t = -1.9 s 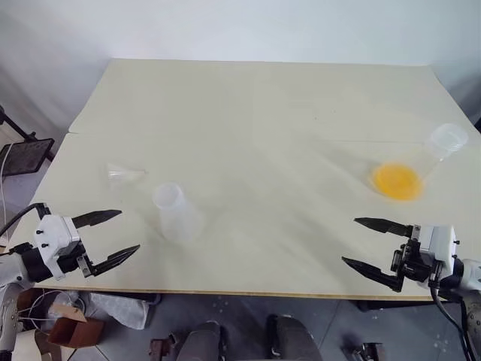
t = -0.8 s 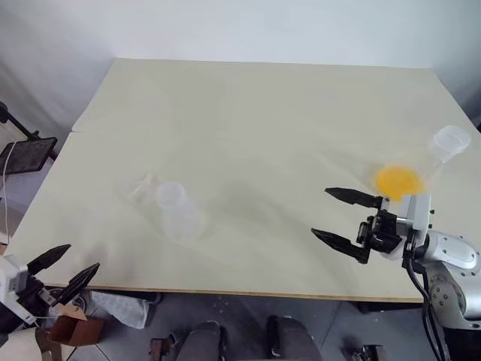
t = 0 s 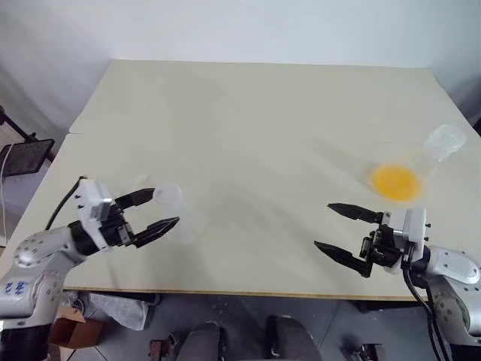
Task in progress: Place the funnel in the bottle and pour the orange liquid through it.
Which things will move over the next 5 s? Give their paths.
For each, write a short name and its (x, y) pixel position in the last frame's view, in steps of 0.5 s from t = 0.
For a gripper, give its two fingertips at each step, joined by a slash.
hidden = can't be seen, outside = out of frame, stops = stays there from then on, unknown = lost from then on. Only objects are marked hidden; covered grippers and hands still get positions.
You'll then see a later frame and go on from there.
frosted plastic bottle: (179, 214) (220, 201) (260, 188) (280, 180) stops
small clear funnel: (137, 187) (138, 187) (140, 187) (140, 186) (140, 185) (139, 184) (139, 184) (139, 184) (139, 184) (148, 182) (186, 167)
left gripper: (160, 189)/(180, 218) (213, 176)/(228, 202) (265, 162)/(276, 187) (272, 160)/(283, 183) (227, 167)/(242, 191) (182, 174)/(201, 199) (133, 191)/(159, 210) (104, 200)/(136, 211) (131, 189)/(156, 196) (149, 184)/(159, 187) (184, 170)/(185, 172)
right gripper: (313, 241)/(327, 205) (329, 255)/(350, 222) (345, 268)/(373, 239) (347, 266)/(379, 239) (334, 246)/(362, 217) (321, 226)/(345, 194) (303, 226)/(321, 191) (289, 232)/(302, 196) (291, 238)/(306, 203) (294, 239)/(312, 205) (304, 239)/(326, 208)

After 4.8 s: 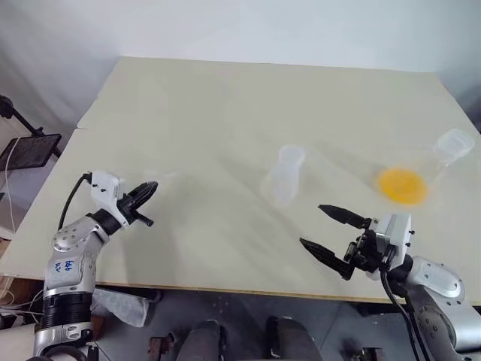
small clear funnel: (156, 180) (231, 148) (280, 130) (288, 137) (296, 143) (297, 145) (295, 146) (290, 145) stops
large clear carafe: (425, 166) (425, 166) (426, 166) (428, 167) (430, 167) (430, 167) (427, 166) (421, 163) (421, 163) (423, 163) (407, 153)
left gripper: (156, 181)/(159, 183) (224, 152)/(226, 155) (270, 133)/(269, 142) (282, 130)/(277, 150) (294, 127)/(285, 158) (261, 146)/(256, 185) (215, 176)/(221, 211) (219, 165)/(229, 200) (221, 163)/(232, 199) stops
right gripper: (299, 238)/(318, 206) (312, 239)/(337, 210) (319, 240)/(349, 213) (318, 239)/(349, 212) (317, 238)/(349, 211) (363, 242)/(404, 228) (423, 238)/(475, 239) (425, 188)/(473, 188) (427, 153)/(472, 156) (426, 138)/(466, 142) (401, 132)/(438, 130)

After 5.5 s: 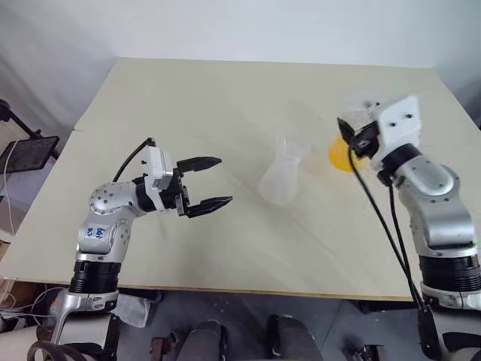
large clear carafe: (356, 132) (347, 123) (347, 110) (345, 100) (350, 97) (355, 94) (356, 93) (356, 92) (358, 89) (358, 88) (359, 85)
left gripper: (222, 160)/(233, 198) (221, 157)/(234, 193) (221, 155)/(235, 190) (222, 154)/(236, 189) (223, 153)/(237, 188) (223, 153)/(238, 188) (224, 152)/(238, 187) stops
right gripper: (337, 117)/(375, 104) (320, 126)/(345, 101) (308, 131)/(321, 99) (304, 135)/(311, 101) (306, 136)/(311, 103) (311, 134)/(315, 102) (312, 136)/(316, 104) (312, 134)/(316, 103) (313, 132)/(316, 101) stops

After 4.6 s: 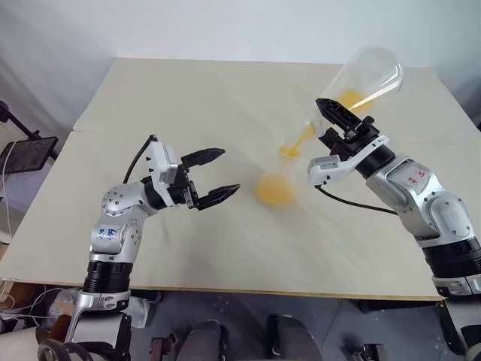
large clear carafe: (358, 87) (359, 85) (358, 84) (357, 85) (356, 88) (354, 85) (353, 83) (356, 78) (358, 77) (372, 111) (411, 147)
right gripper: (313, 130)/(316, 99) (314, 129)/(317, 97) (314, 129)/(316, 97) (312, 131)/(314, 100) (313, 134)/(314, 103) (311, 132)/(311, 102) (310, 130)/(310, 99) (312, 126)/(311, 96) (313, 126)/(313, 95) (337, 102)/(371, 73) (401, 126)/(436, 118)

